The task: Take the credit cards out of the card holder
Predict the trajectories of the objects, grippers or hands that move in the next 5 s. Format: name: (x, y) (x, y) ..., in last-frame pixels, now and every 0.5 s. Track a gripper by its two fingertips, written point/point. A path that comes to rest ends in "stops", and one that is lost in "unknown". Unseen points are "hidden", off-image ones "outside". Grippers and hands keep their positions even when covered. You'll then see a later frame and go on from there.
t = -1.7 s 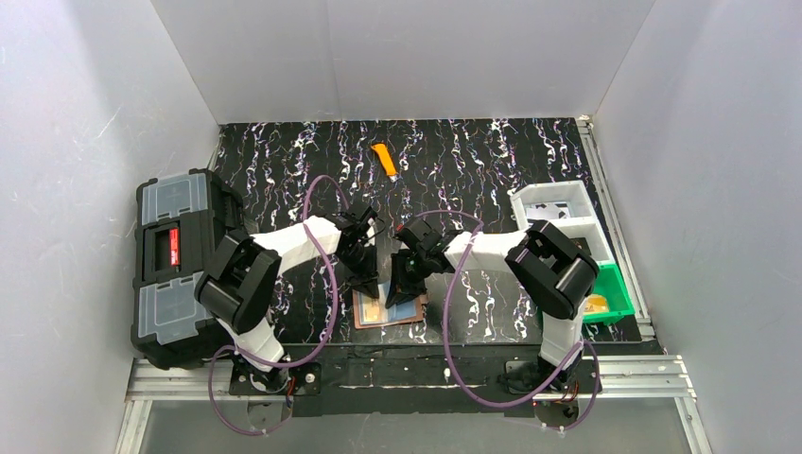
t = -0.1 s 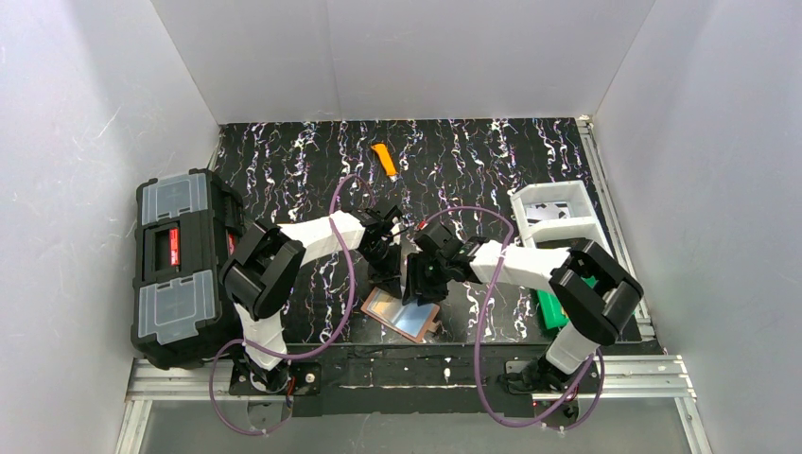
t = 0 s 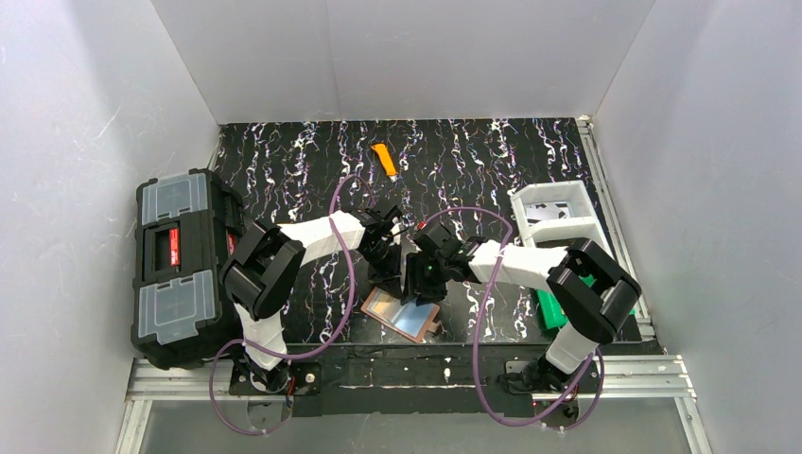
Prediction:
robot's left gripper: (401, 297)/(401, 297) (397, 295)/(397, 295) (383, 297)/(384, 297) (384, 303)/(384, 303) (390, 305)/(390, 305) (403, 304)/(403, 304) (412, 311)/(412, 311) (399, 302)/(400, 302) (382, 294)/(384, 294) (371, 305)/(372, 305) (376, 312)/(376, 312)
robot's right gripper: (401, 301)/(416, 302) (408, 301)/(408, 301) (405, 302)/(405, 302) (402, 301)/(402, 301) (400, 299)/(404, 300) (412, 281)/(431, 285) (429, 286)/(444, 290) (412, 294)/(418, 296) (397, 299)/(402, 301) (392, 303)/(400, 305) (391, 295)/(399, 298)

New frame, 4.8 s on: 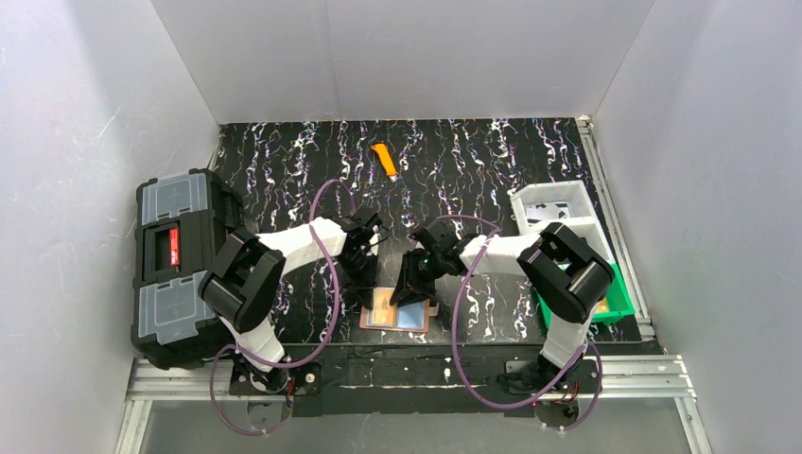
robot's right gripper: (390, 301)/(397, 303) (394, 297)/(401, 300) (398, 304)/(404, 306) (402, 308)/(402, 308) (406, 305)/(407, 306) (405, 306)/(408, 308) (404, 306)/(408, 309) (405, 308)/(407, 309) (403, 308)/(405, 309) (412, 308)/(412, 308) (417, 307)/(417, 308)

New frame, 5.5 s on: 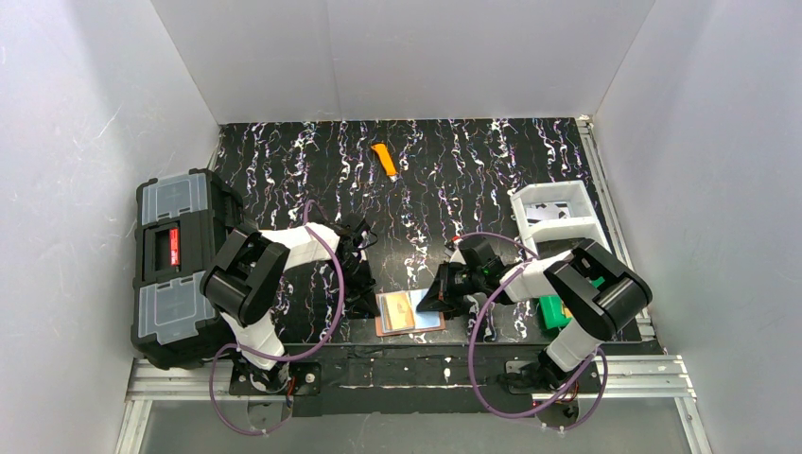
robot's left gripper: (378, 314)/(378, 314) (371, 298)/(371, 298) (385, 302)/(385, 302) stops

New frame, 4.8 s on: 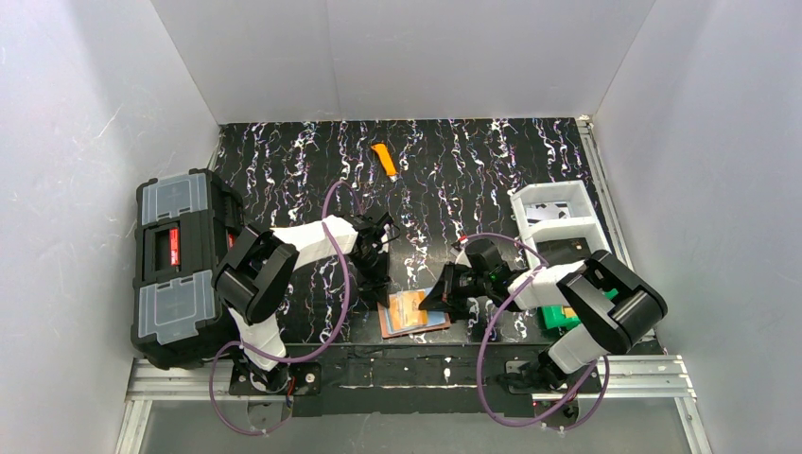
first orange credit card: (412, 309) (410, 309) (409, 310) (410, 310) (409, 310) (409, 310) (410, 310) (423, 308) (442, 301) (471, 287) hidden
robot's left gripper: (387, 306)/(387, 306) (387, 306)/(387, 306) (387, 306)/(387, 306) (388, 306)/(388, 306) (388, 306)/(388, 306) (388, 306)/(388, 306) (387, 306)/(387, 306) (387, 306)/(387, 306) (386, 293)/(386, 293) (401, 274)/(401, 274) (415, 262)/(415, 262)
robot's right gripper: (421, 306)/(422, 306) (420, 306)/(426, 309) (420, 309)/(421, 309) (432, 307)/(433, 307) (419, 305)/(423, 308) (413, 305)/(416, 308) (422, 304)/(422, 304) (434, 302)/(434, 302) (449, 288)/(449, 288) (515, 296)/(515, 296) (564, 302)/(564, 302)

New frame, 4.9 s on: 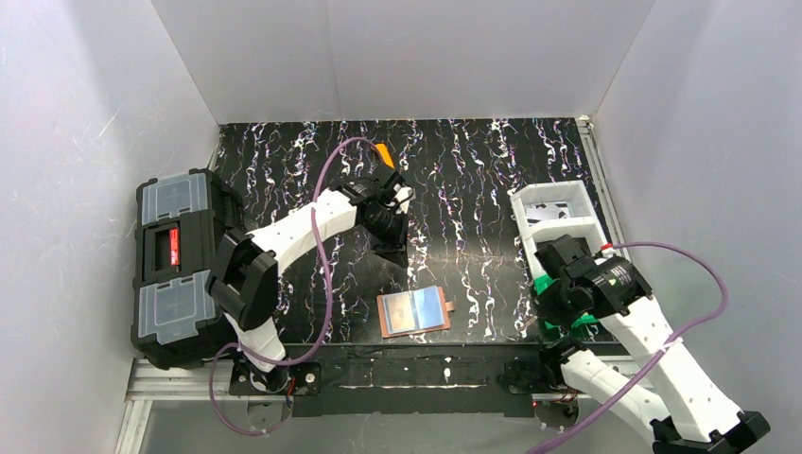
first orange credit card: hidden (573, 291) (580, 295) (580, 296) (583, 300) stops
robot's left gripper: (408, 266)/(408, 266) (418, 259)/(418, 259) (417, 259)/(417, 259) (419, 259)/(419, 259) (419, 259)/(419, 259) (416, 264)/(416, 264) (375, 288)/(375, 288) (351, 292)/(351, 292) (353, 295)/(353, 295) (357, 297)/(357, 297) (376, 306)/(376, 306)
robot's right gripper: (541, 313)/(541, 313) (581, 284)/(581, 284) (590, 292)/(590, 292) (594, 287)/(594, 287) (582, 266)/(598, 287) (539, 244)/(563, 265) (453, 264)/(478, 272) (399, 295)/(424, 290) (393, 315)/(418, 307) (398, 316)/(406, 314) (406, 316)/(406, 316)

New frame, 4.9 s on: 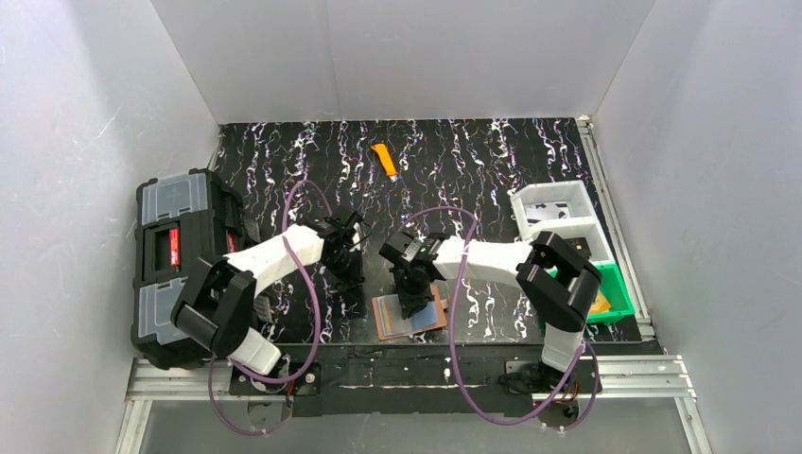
robot's left gripper: (365, 303)/(365, 303) (382, 306)/(382, 306) (391, 310)/(391, 310) (395, 310)/(396, 310) (411, 302)/(411, 302) (418, 305)/(418, 305) (406, 296)/(406, 296) (386, 289)/(387, 289) (376, 314)/(376, 314) stops
robot's right gripper: (403, 316)/(406, 315) (405, 316)/(405, 316) (405, 316)/(405, 316) (401, 307)/(414, 307) (419, 288)/(435, 289) (423, 299)/(438, 300) (401, 304)/(412, 304) (398, 311)/(407, 312) (397, 311)/(406, 312) (398, 310)/(406, 313) (404, 310)/(407, 313)

